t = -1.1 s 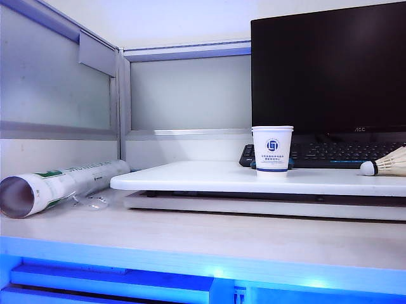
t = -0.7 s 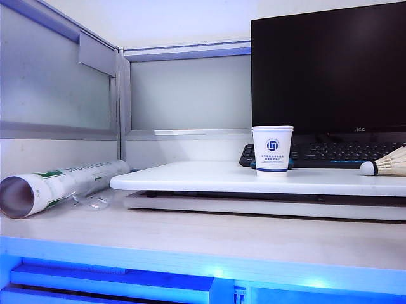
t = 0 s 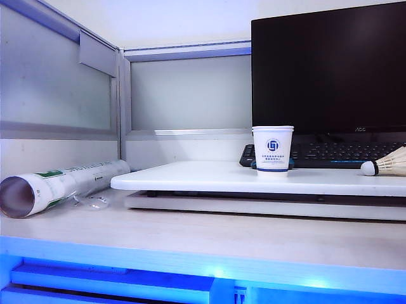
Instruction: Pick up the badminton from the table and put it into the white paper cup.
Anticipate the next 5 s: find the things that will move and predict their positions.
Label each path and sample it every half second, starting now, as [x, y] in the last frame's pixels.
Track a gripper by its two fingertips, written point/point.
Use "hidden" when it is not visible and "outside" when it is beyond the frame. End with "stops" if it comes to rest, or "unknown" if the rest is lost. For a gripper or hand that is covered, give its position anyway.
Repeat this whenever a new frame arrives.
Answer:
white feather shuttlecock: [388, 163] [388, 163] [388, 163] [388, 163] [388, 163] [387, 160] [384, 152] [341, 97] [286, 64] [290, 88] [281, 113]
black robot gripper: outside outside outside outside [387, 145]/[404, 151] [380, 146]/[396, 152] [374, 140]/[385, 144] [332, 83]/[342, 88] [276, 50]/[285, 54] [280, 75]/[289, 78] [276, 81]/[289, 87]

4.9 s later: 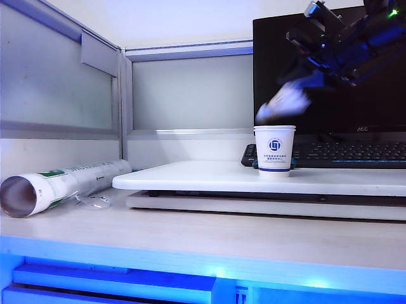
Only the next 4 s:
white feather shuttlecock: [284, 103] [273, 141] stops
black robot gripper: [277, 81]/[289, 87] [276, 77]/[291, 85] [321, 48]/[326, 52] [369, 28]/[373, 32] outside outside outside outside outside

